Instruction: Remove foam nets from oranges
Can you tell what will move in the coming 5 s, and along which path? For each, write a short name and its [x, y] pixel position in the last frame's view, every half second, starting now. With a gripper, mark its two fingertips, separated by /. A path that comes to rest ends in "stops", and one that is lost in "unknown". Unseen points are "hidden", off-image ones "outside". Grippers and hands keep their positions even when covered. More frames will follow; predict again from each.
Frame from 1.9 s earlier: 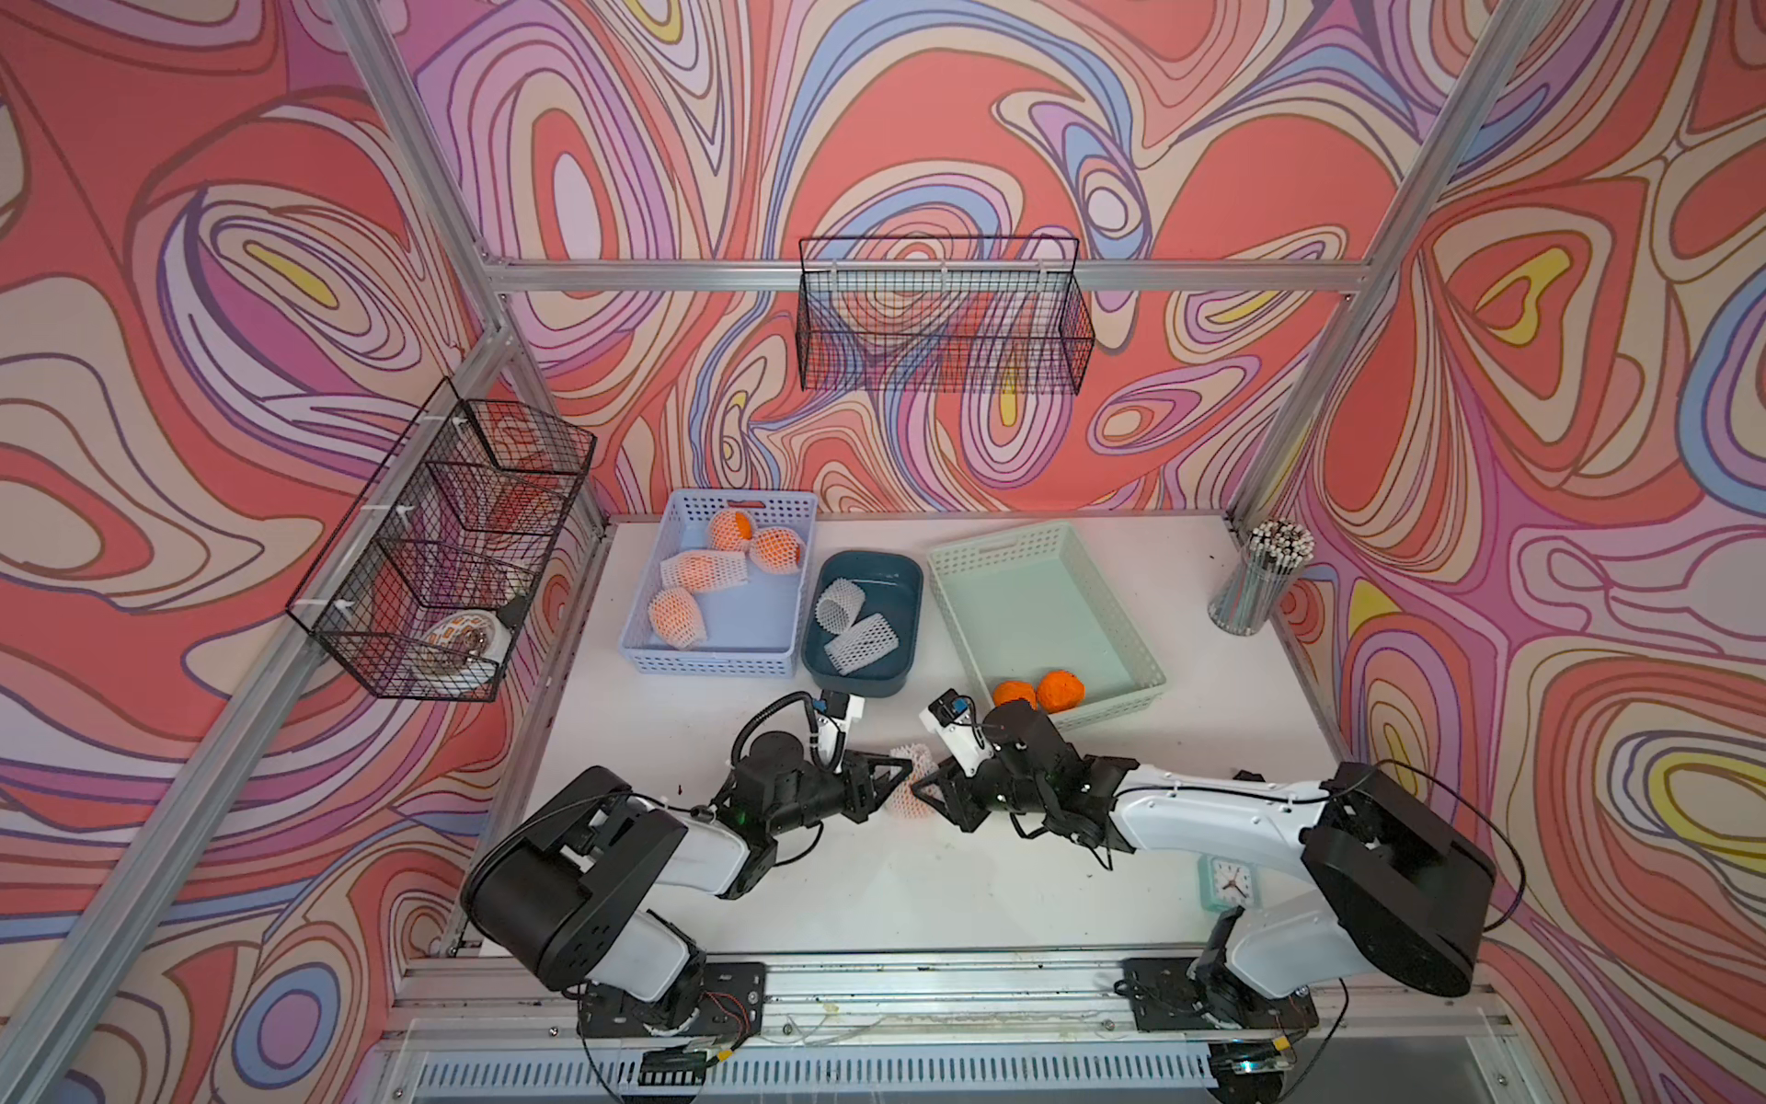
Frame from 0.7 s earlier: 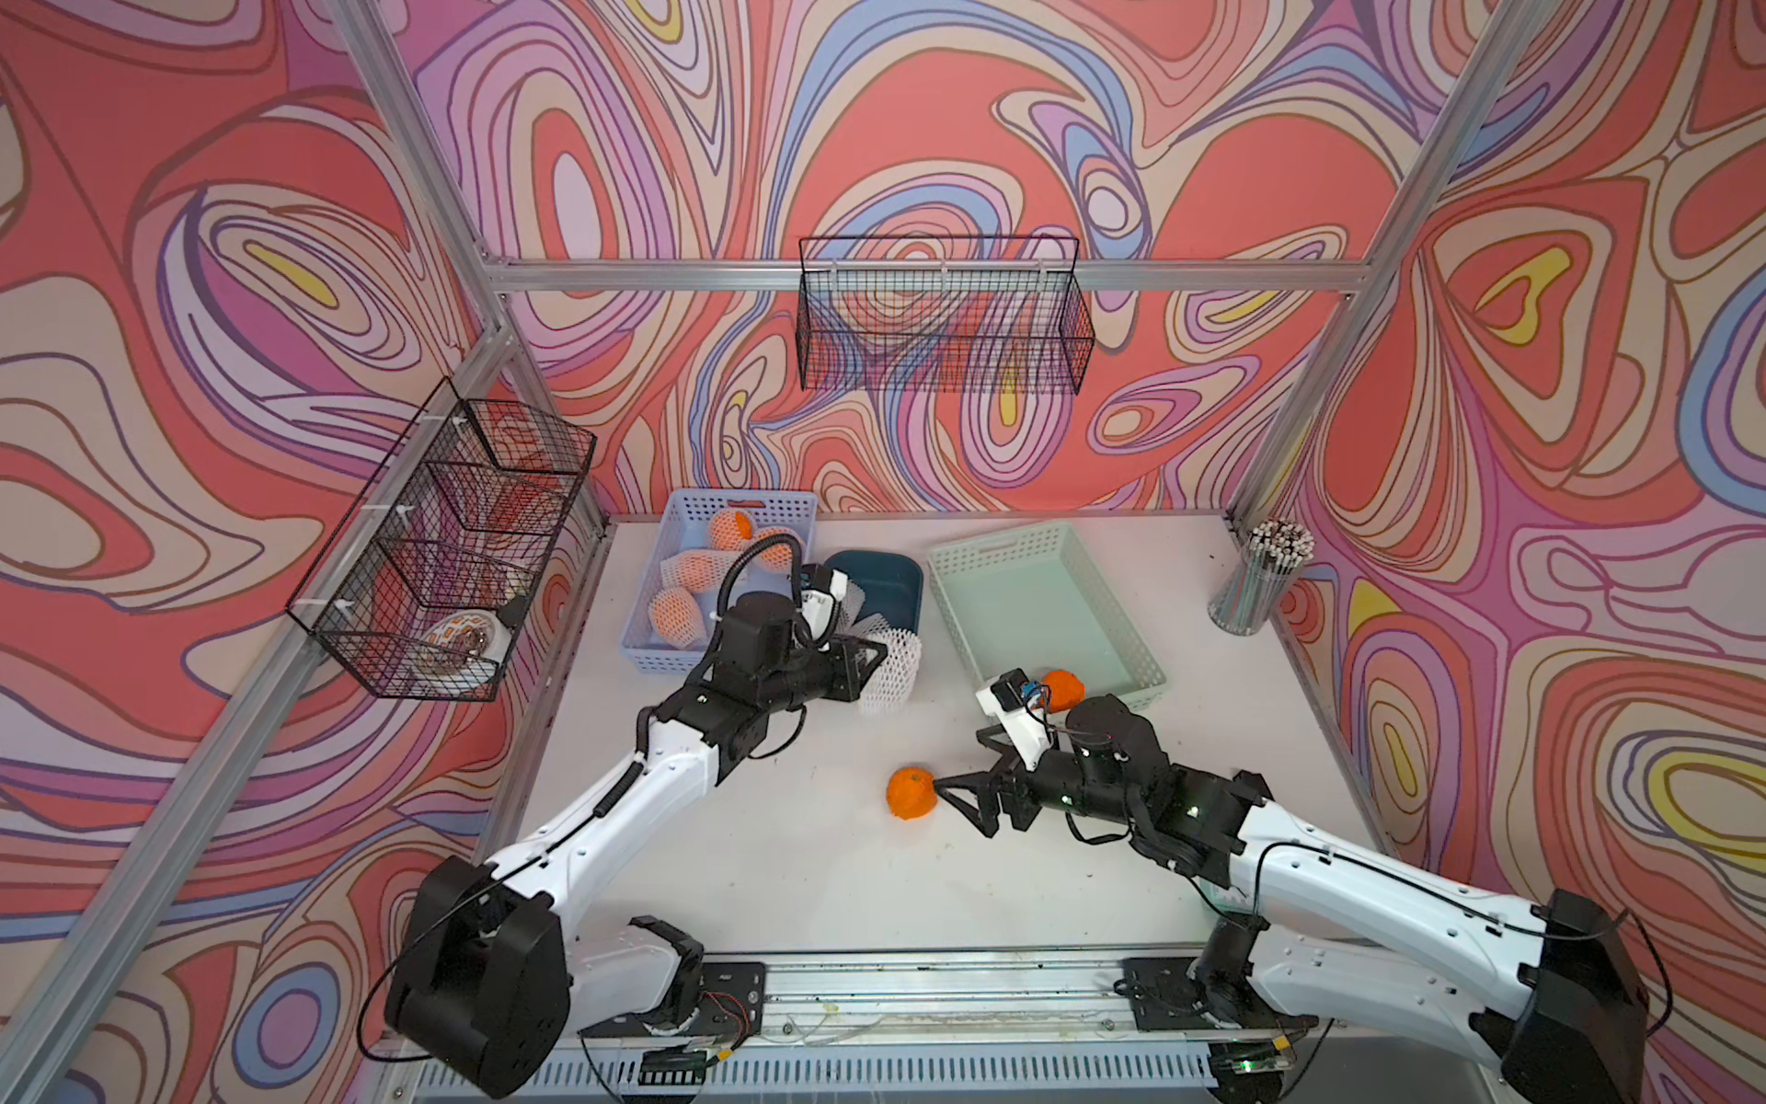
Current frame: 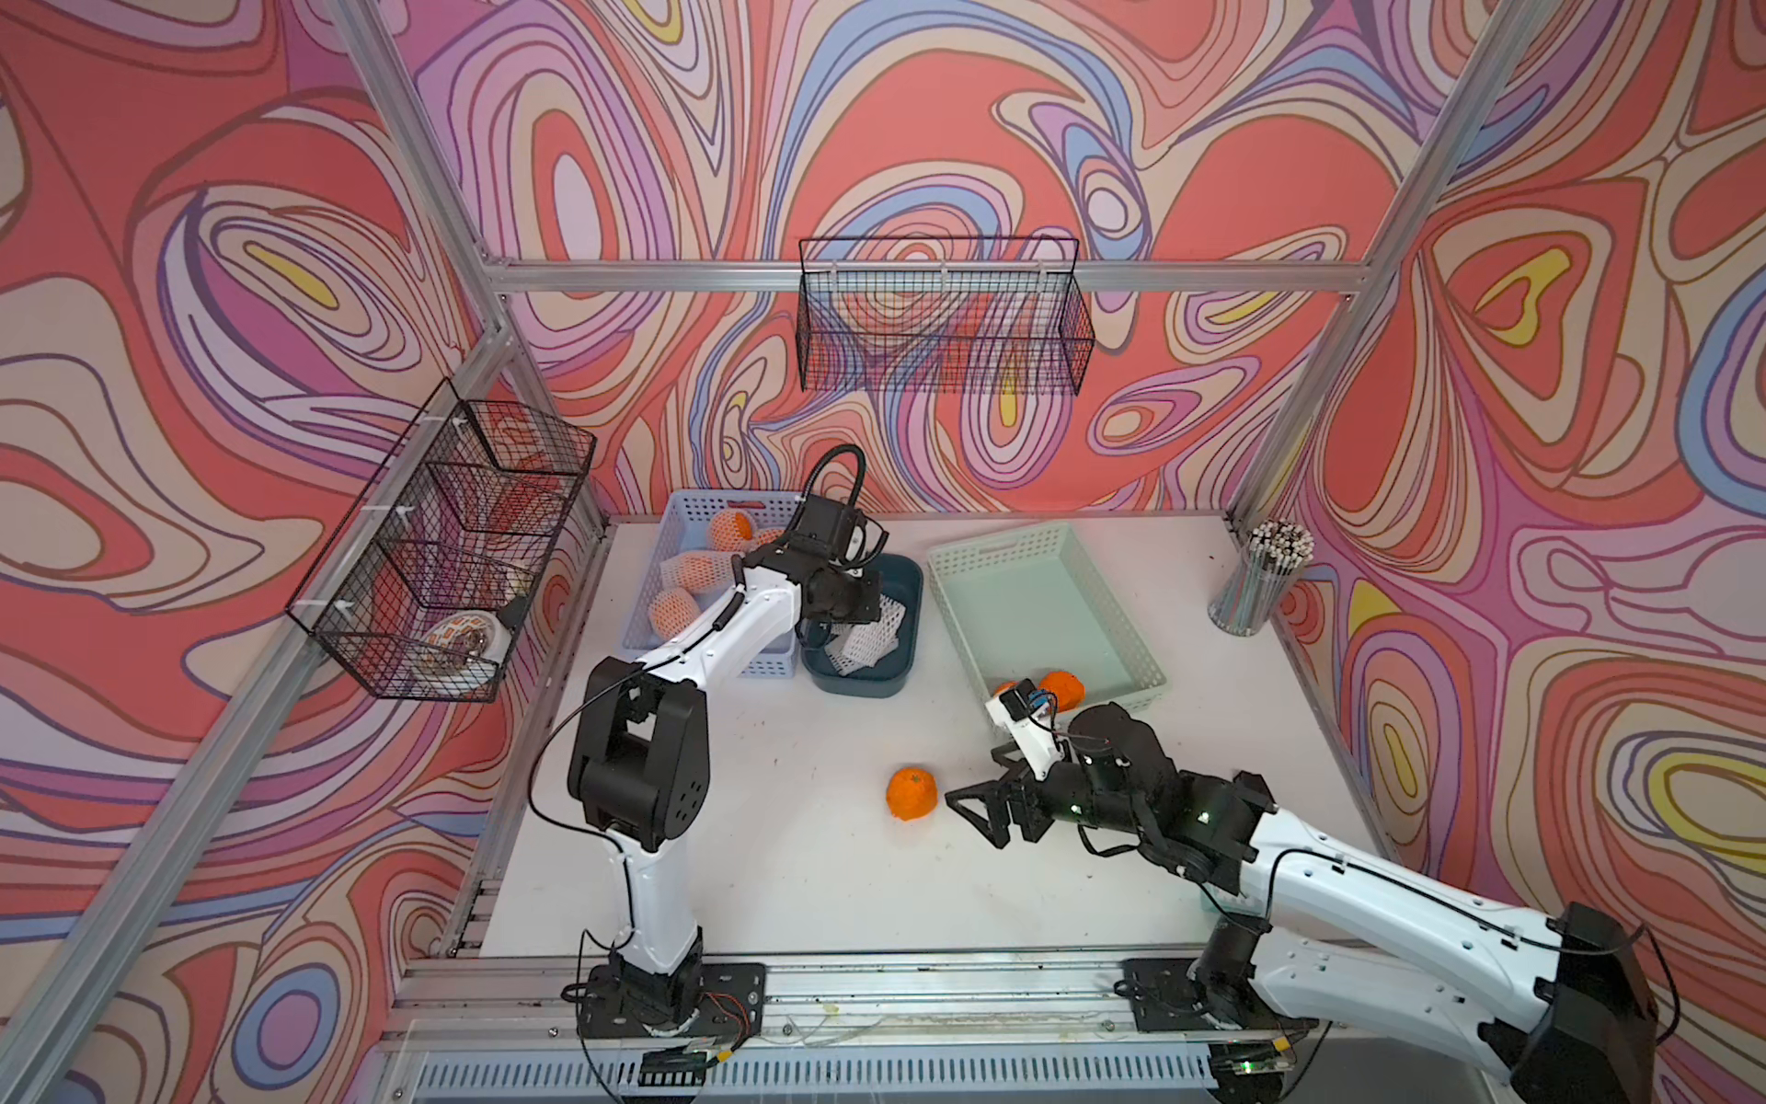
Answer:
orange: [911, 792] [911, 792] [911, 792] [910, 792] [908, 792] [908, 792] [915, 782] [954, 723] [1041, 655] stops
robot's left gripper: [871, 605]/[878, 605] [843, 602]/[893, 605] [794, 571]/[864, 575] [713, 683]/[790, 692] [680, 759]/[755, 769] [675, 764]/[751, 774] [676, 762]/[752, 771] [712, 748]/[784, 756] [728, 745]/[796, 753] stops
robot's right gripper: [948, 797]/[992, 756] [952, 801]/[997, 761] [943, 802]/[990, 765] [913, 815]/[962, 786] [883, 801]/[933, 778] [887, 796]/[929, 778] [900, 793]/[935, 778] [936, 716]/[973, 703] [1018, 649]/[1058, 644] stops

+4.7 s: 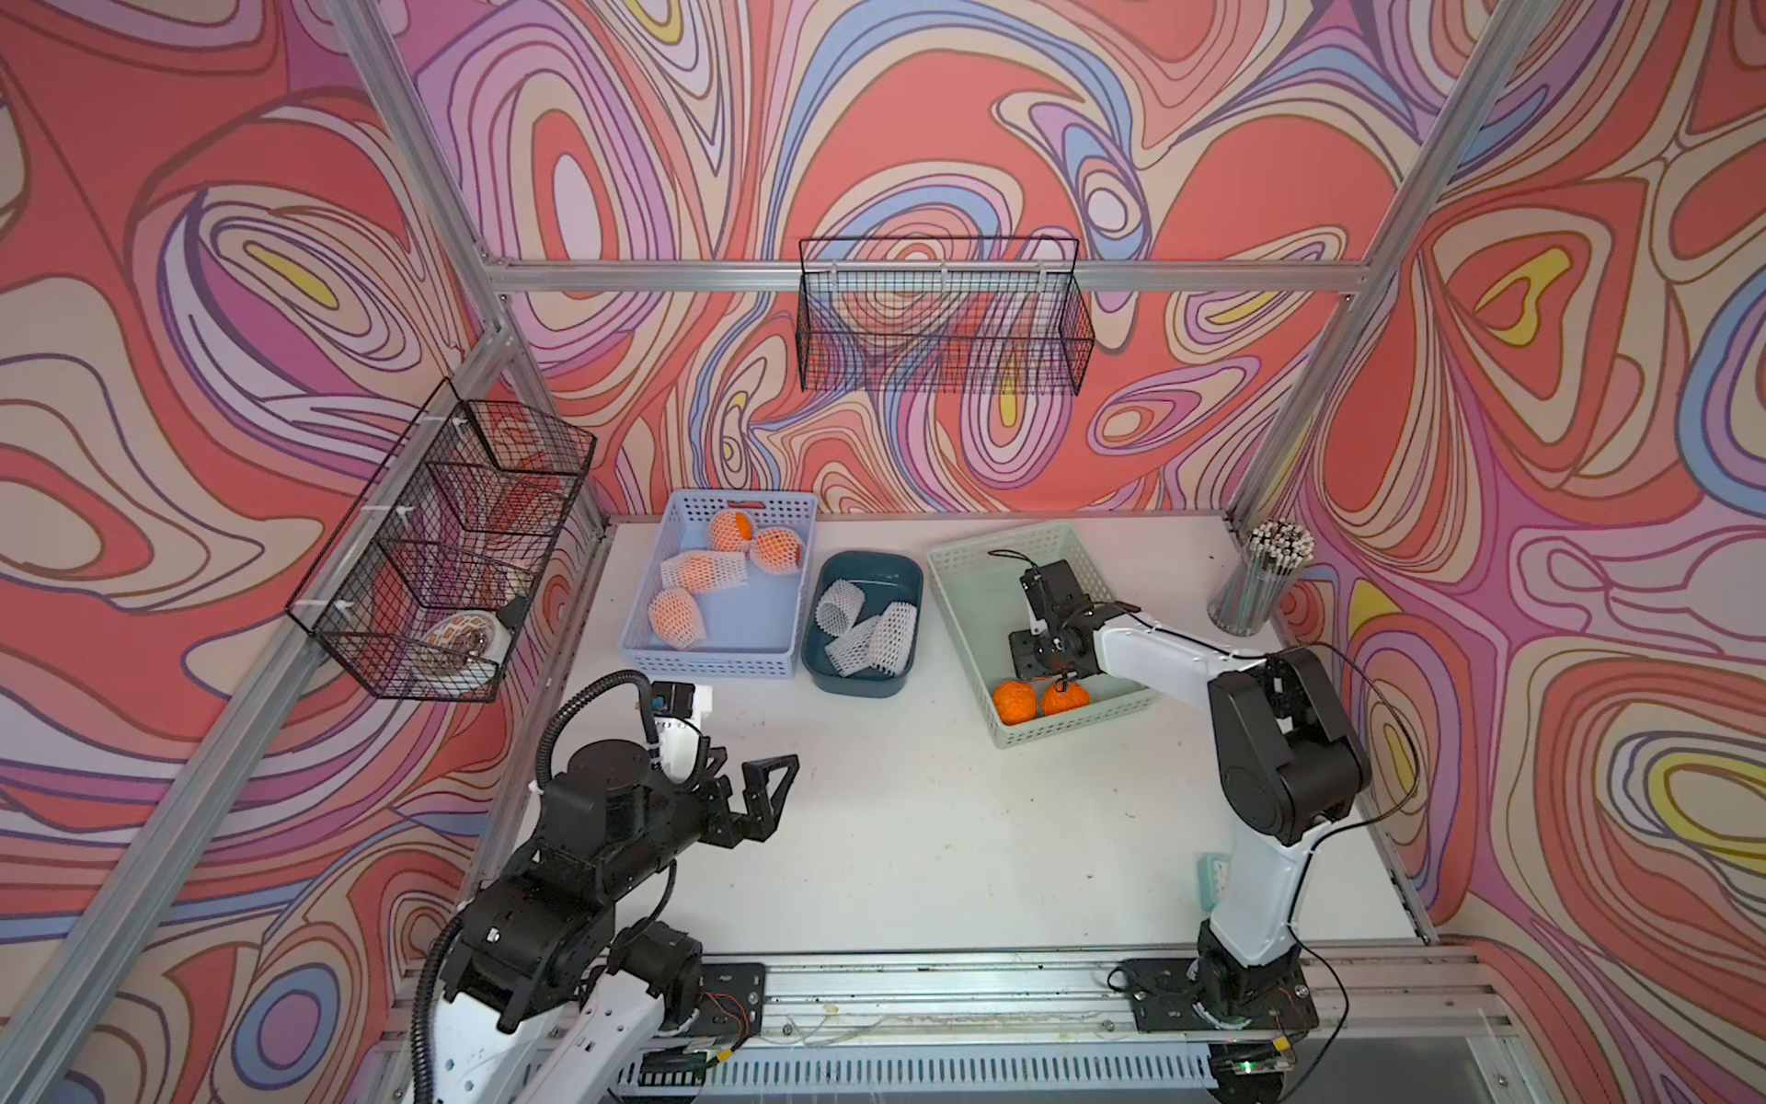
robot's left gripper: [728, 751]/[796, 759] [728, 751]/[796, 759] [742, 730]/[810, 726] [720, 672]/[791, 655] [723, 620]/[786, 594] [745, 596]/[792, 557] [764, 586]/[798, 541] [765, 571]/[792, 523] stops
robot's right gripper: [1020, 658]/[1057, 652] [1011, 655]/[1064, 647] [1015, 625]/[1079, 617] [1022, 659]/[1082, 650] [998, 728]/[1052, 711] [985, 748]/[1040, 728] [986, 752]/[1040, 734] [982, 755]/[1037, 738] stops

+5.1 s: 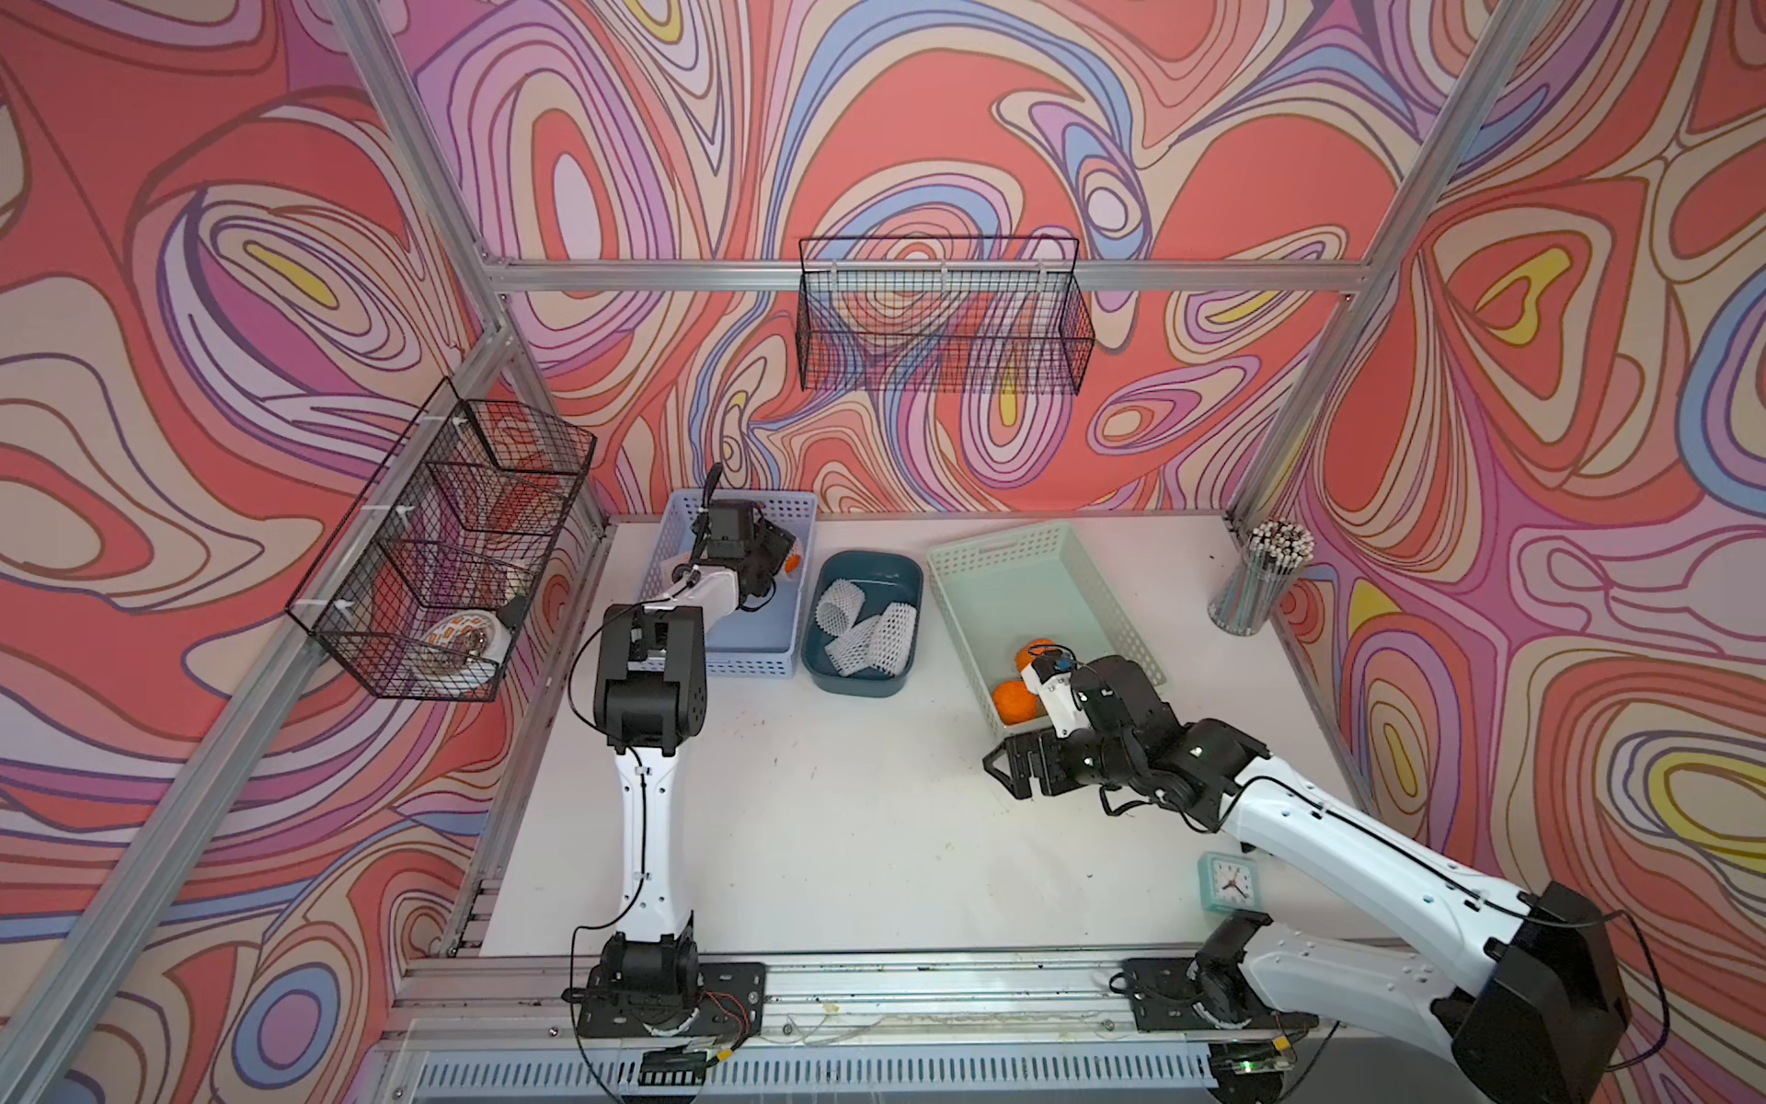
orange: [781, 555] [775, 528] [818, 608] [858, 741] [874, 793] stops
white foam net: [781, 555] [775, 528] [818, 608] [858, 741] [874, 793] stops
robot's left gripper: [771, 565]/[788, 531] [754, 527]/[778, 496] [800, 603]/[843, 592] [839, 757]/[884, 765] [853, 797]/[898, 804] [837, 789]/[901, 794] [801, 784]/[859, 775] [805, 791]/[858, 775] [811, 790]/[860, 771] [831, 778]/[869, 762] [843, 766]/[865, 758]
robot's right gripper: [986, 764]/[1043, 749] [988, 761]/[1045, 746] [996, 743]/[1055, 729] [1005, 755]/[1064, 745] [1000, 762]/[1058, 756] [998, 765]/[1055, 759] [964, 780]/[1015, 775] [926, 799]/[976, 789] [921, 799]/[971, 788] [911, 801]/[962, 790] [906, 798]/[956, 787]

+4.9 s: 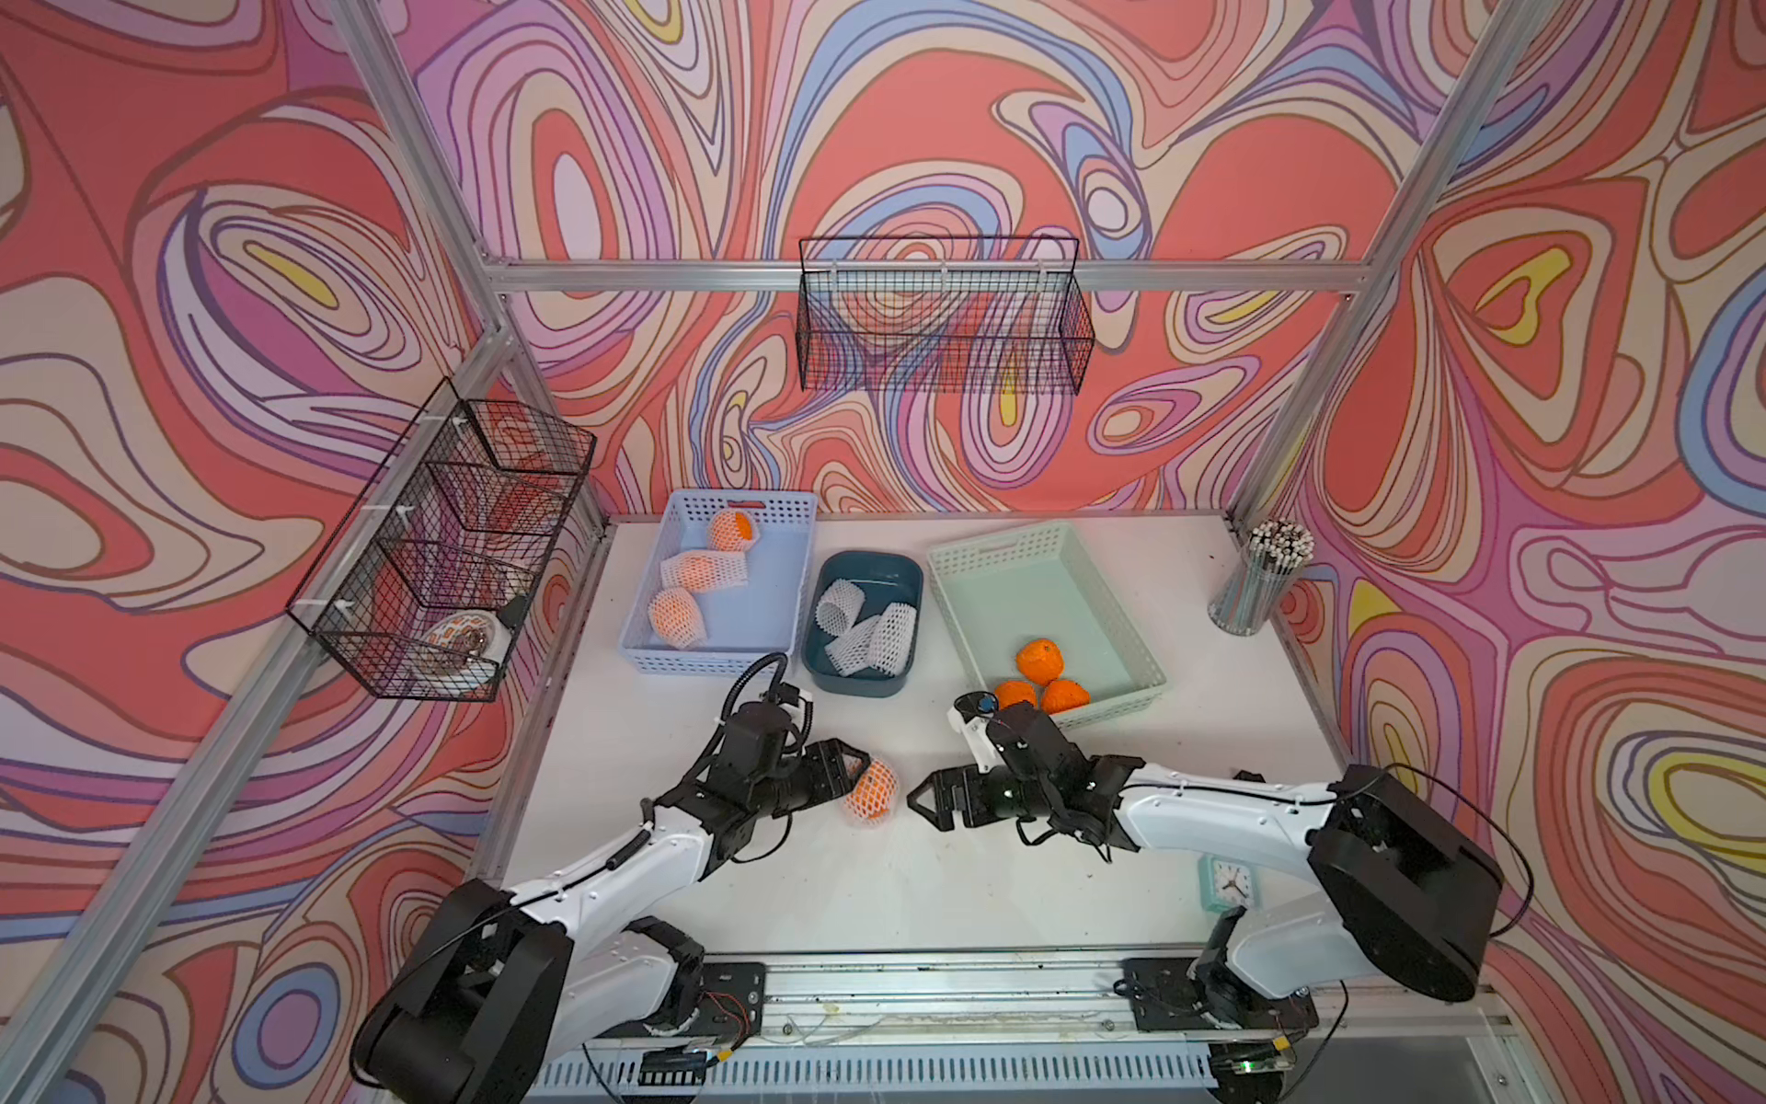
orange: [869, 792] [875, 792] [878, 800] [880, 803] [880, 801] [885, 808] [901, 817] [907, 819] [909, 820] stops
white foam net: [869, 792] [875, 795] [878, 801] [880, 803] [880, 801] [885, 805] [901, 818] [907, 822] stops
robot's left gripper: [840, 770]/[868, 759] [849, 769]/[867, 763] [856, 772]/[870, 768] [857, 773]/[870, 770] [853, 767]/[867, 763] [838, 789]/[862, 783] [846, 787]/[873, 786] [860, 805]/[892, 812] [868, 805]/[900, 815] [885, 798]/[904, 806] [901, 801]/[904, 802]
robot's right gripper: [909, 801]/[959, 790] [888, 787]/[935, 773] [876, 784]/[915, 767] [877, 776]/[897, 766] [883, 768]/[884, 768] [896, 790]/[897, 789] [899, 793]/[900, 792] [905, 797]/[906, 796] [911, 800]/[912, 799] stops

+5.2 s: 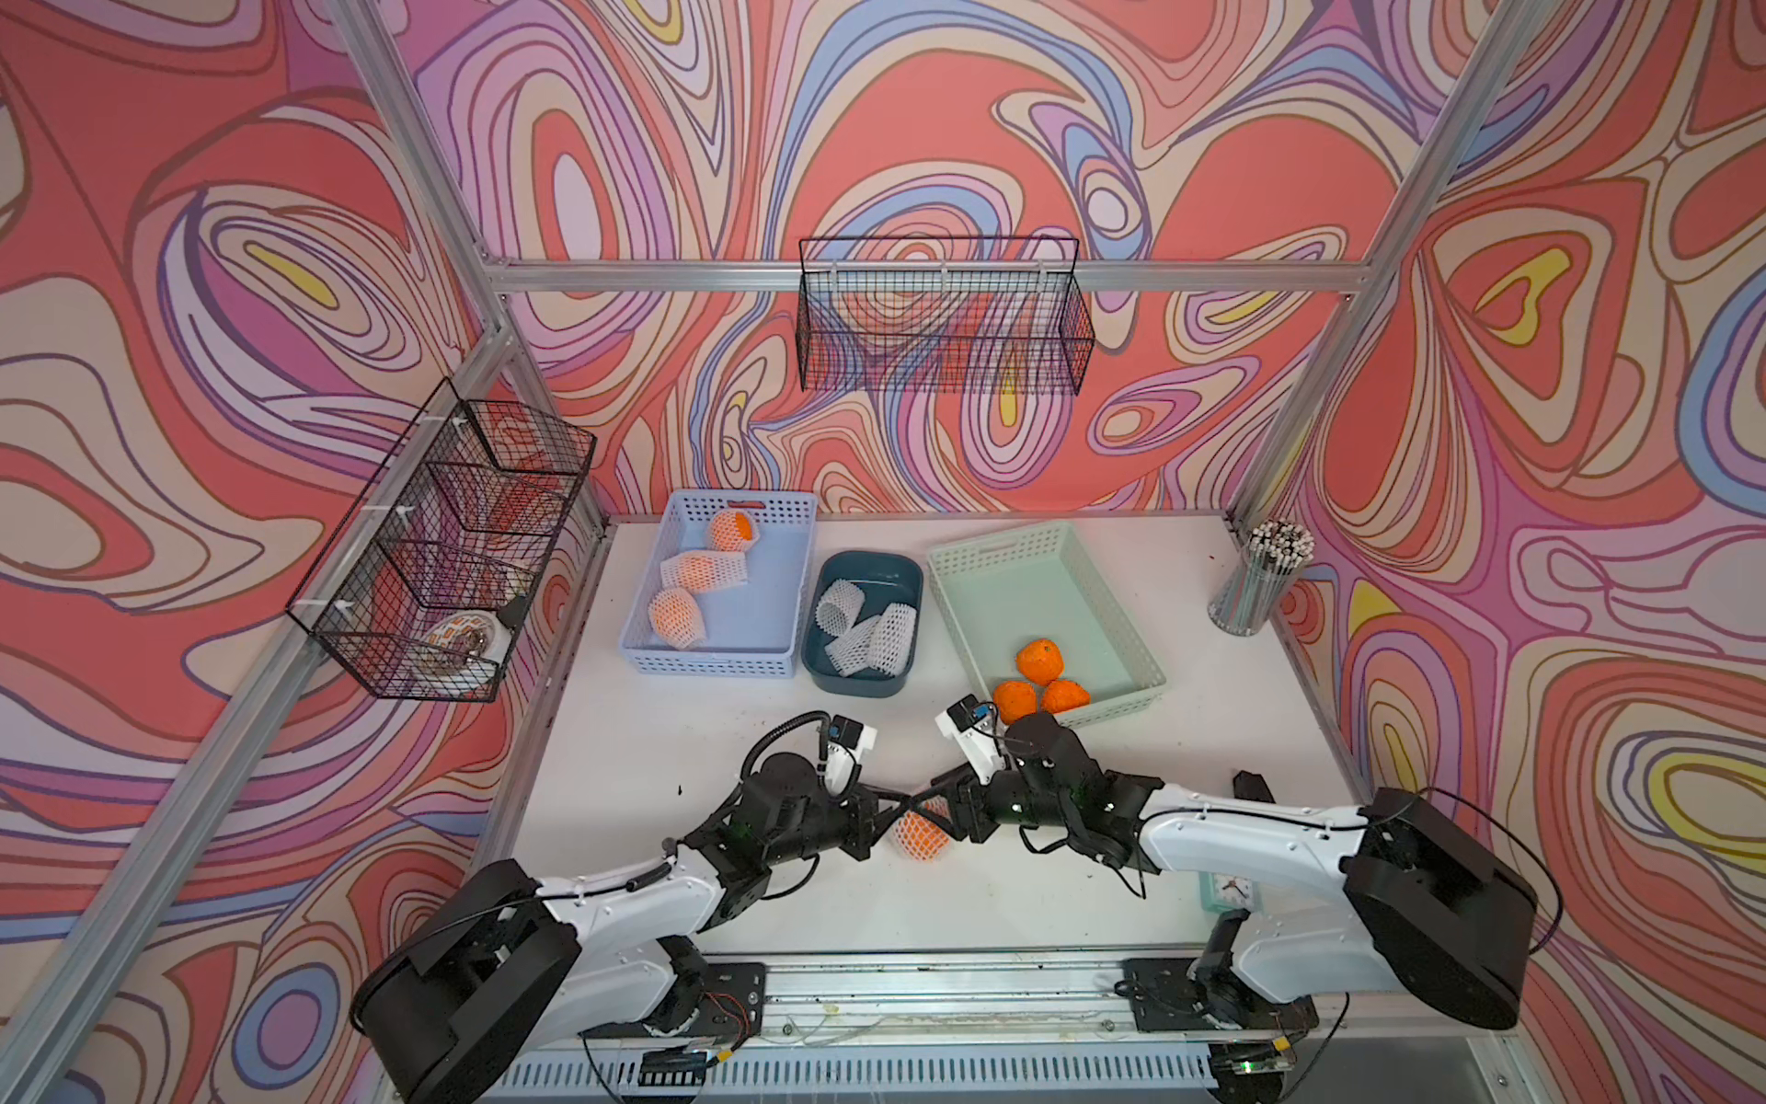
white foam net: [922, 828] [924, 825] [920, 825] [918, 821] [916, 810] [911, 771] [883, 705] [855, 640] [847, 628] [843, 631] [828, 630]
robot's left gripper: [908, 801]/[910, 802] [913, 802]/[914, 802] [918, 801]/[920, 802] [921, 796]/[922, 797] [920, 774]/[922, 775] [902, 746]/[904, 746] [882, 661]/[884, 661] [847, 599]/[849, 599] [846, 581]/[848, 581] [844, 591]/[847, 591] [812, 604]/[856, 599]
robot's right gripper: [911, 803]/[932, 787] [924, 811]/[950, 790] [923, 818]/[945, 800] [924, 807]/[926, 805] [921, 788]/[927, 783] [926, 795]/[960, 763] [936, 824]/[975, 788] [937, 835]/[975, 801] [935, 837]/[973, 804] [932, 847]/[972, 816] [926, 856]/[968, 826]

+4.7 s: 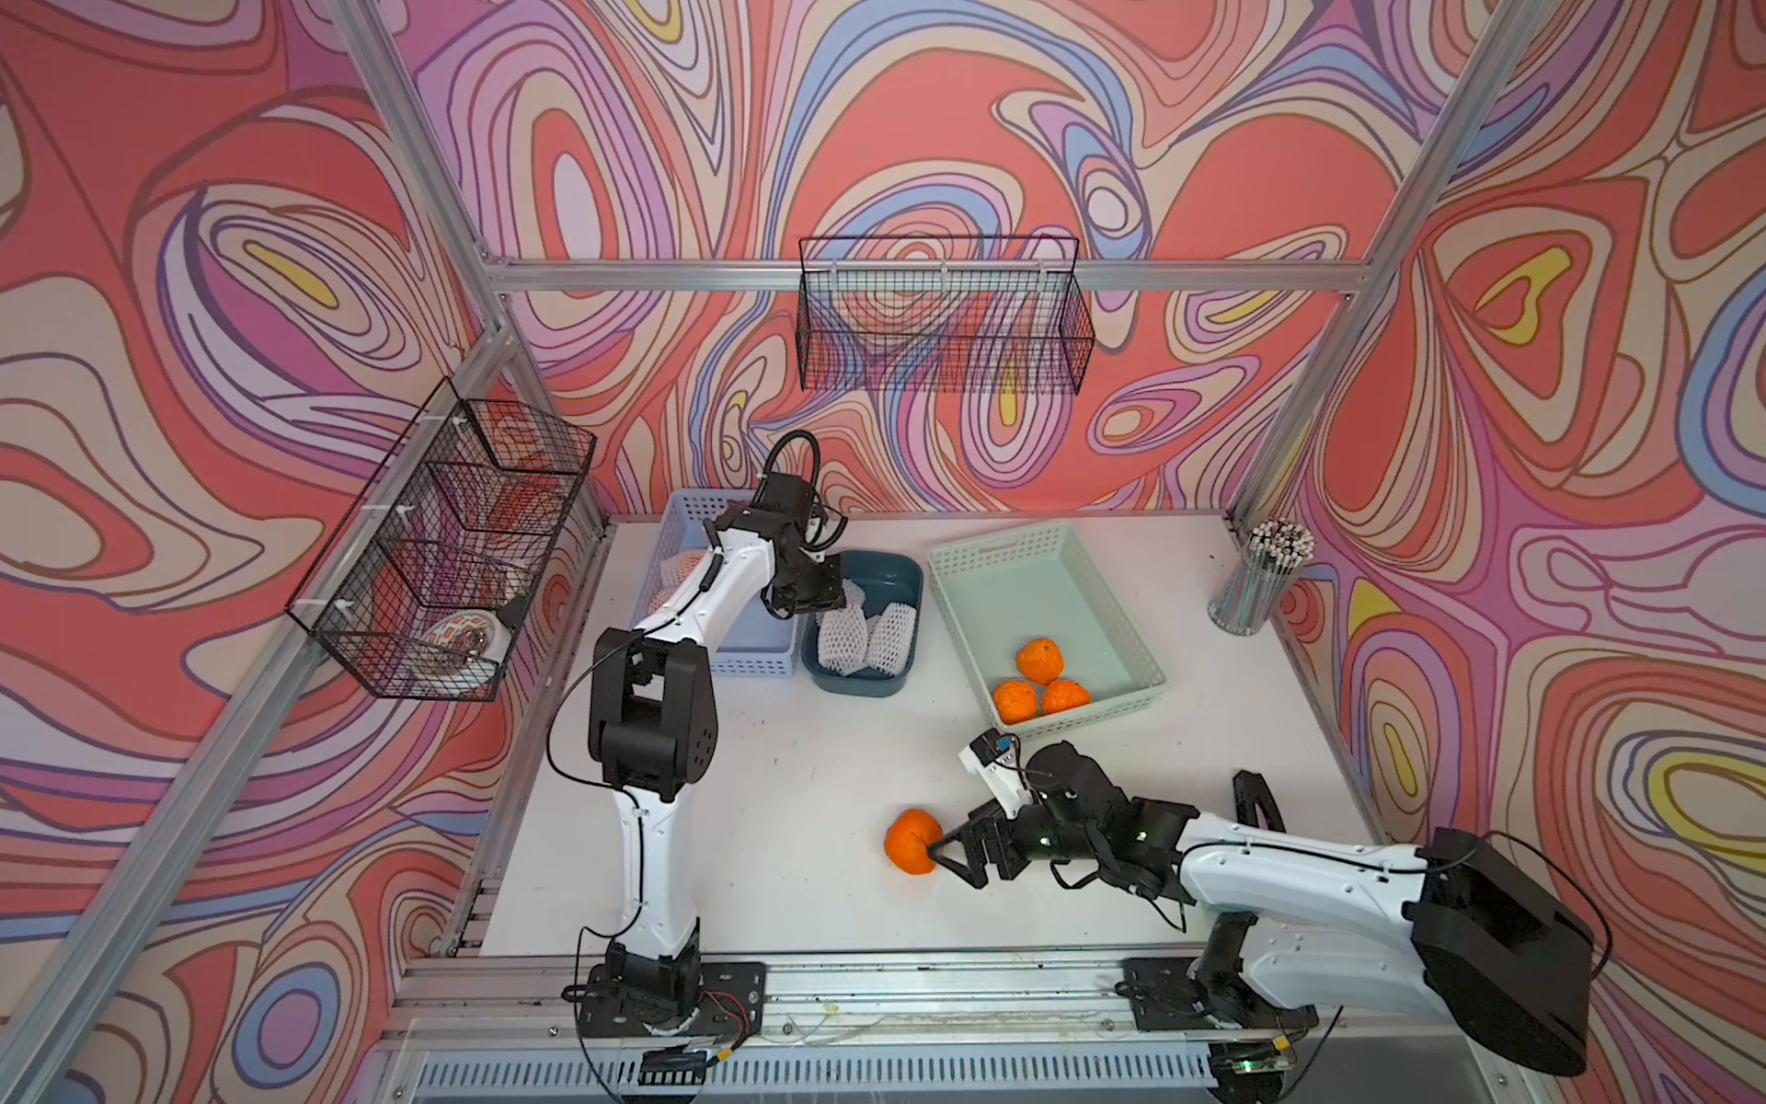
robot's left gripper: [832, 605]/[847, 603] [802, 576]/[853, 571] [808, 579]/[859, 574] [836, 601]/[888, 601] [824, 600]/[885, 610] [832, 621]/[893, 636] [852, 626]/[914, 641] [835, 615]/[897, 615] [834, 607]/[893, 597] [806, 581]/[867, 568] [751, 600]/[822, 594]
robot's right gripper: [929, 852]/[969, 821] [924, 853]/[968, 824] [921, 853]/[966, 825] [921, 850]/[967, 824] [923, 853]/[970, 827] [924, 851]/[971, 825] [923, 851]/[971, 826] [921, 850]/[968, 825] [917, 853]/[965, 828] [903, 842]/[950, 817] [887, 842]/[932, 818]

